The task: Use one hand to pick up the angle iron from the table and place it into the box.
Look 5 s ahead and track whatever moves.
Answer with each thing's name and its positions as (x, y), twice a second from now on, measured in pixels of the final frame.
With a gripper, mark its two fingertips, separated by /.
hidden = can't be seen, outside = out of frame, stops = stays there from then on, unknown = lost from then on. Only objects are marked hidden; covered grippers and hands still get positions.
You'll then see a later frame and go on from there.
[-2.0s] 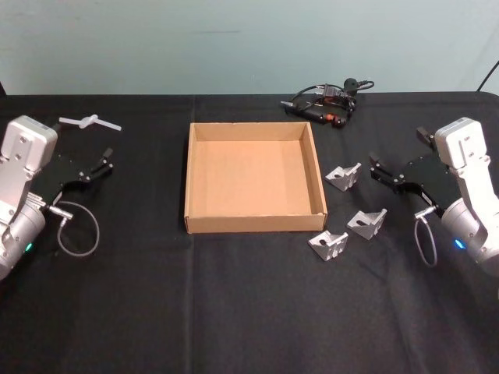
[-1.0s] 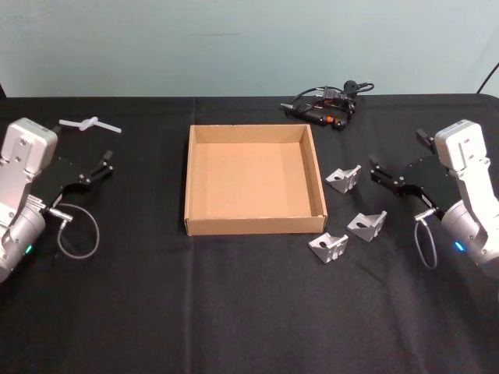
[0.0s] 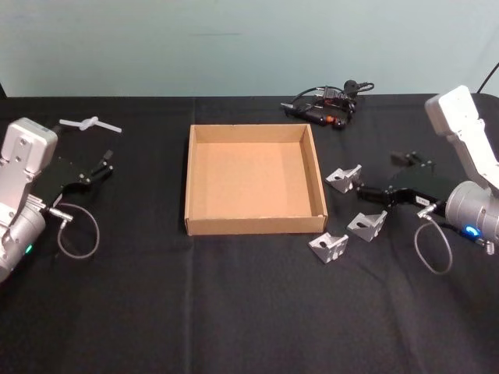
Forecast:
silver angle iron: (344, 178) (344, 178) (344, 178) (344, 178) (344, 178) (344, 173) (340, 156) (308, 127) (259, 132) (246, 147) (245, 155)
robot's right gripper: (356, 183)/(394, 158) (345, 199)/(376, 171) (338, 188)/(367, 162) (335, 186)/(364, 160) (337, 184)/(361, 163) (343, 179)/(356, 167) (344, 156)/(358, 144) (305, 128)/(318, 112) (253, 134)/(265, 119) (243, 150)/(255, 136) (241, 157)/(254, 141)

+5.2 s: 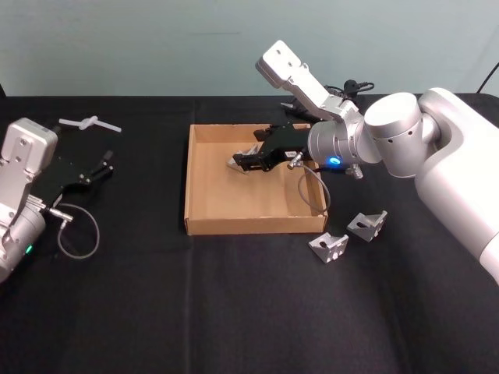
silver angle iron: (367, 224) (367, 224) (367, 224) (367, 224) (367, 224) (367, 224) (367, 224) (367, 224) (367, 226) (366, 210) (337, 178)
robot's right gripper: (238, 159)/(256, 138) (251, 165)/(278, 134) (297, 176)/(330, 145) (339, 205)/(375, 177) (364, 238)/(400, 209) (364, 245)/(399, 215) (357, 239)/(392, 211) (356, 233)/(391, 206) (362, 228)/(384, 211) (364, 217)/(380, 204) (347, 169)/(365, 155)

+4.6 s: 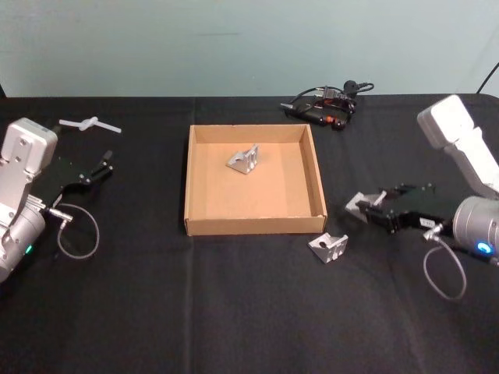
silver angle iron: (366, 206) (329, 171) (300, 145) (298, 159) (296, 174) (295, 179) stops
robot's right gripper: (364, 208)/(381, 195) (335, 162)/(352, 148) (289, 145)/(305, 132) (273, 147)/(289, 135) (269, 151)/(294, 132) (265, 155)/(299, 129) (296, 192)/(329, 162) (322, 254)/(355, 221) (323, 266)/(357, 235) (315, 254)/(349, 225) (311, 253)/(345, 225)

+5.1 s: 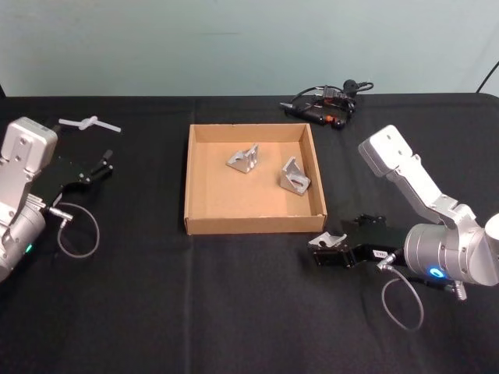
silver angle iron: (328, 245) (329, 238) (329, 230) (329, 217) (299, 176) (276, 153) (268, 156) (267, 178) stops
robot's right gripper: (312, 252)/(344, 226) (320, 246)/(337, 231) (320, 244)/(336, 231) (321, 219)/(337, 205) (299, 163)/(316, 150) (264, 149)/(279, 137) (260, 156)/(275, 145) (255, 158)/(278, 140) (251, 162)/(285, 136) (282, 129)/(322, 107) (318, 113)/(366, 97)

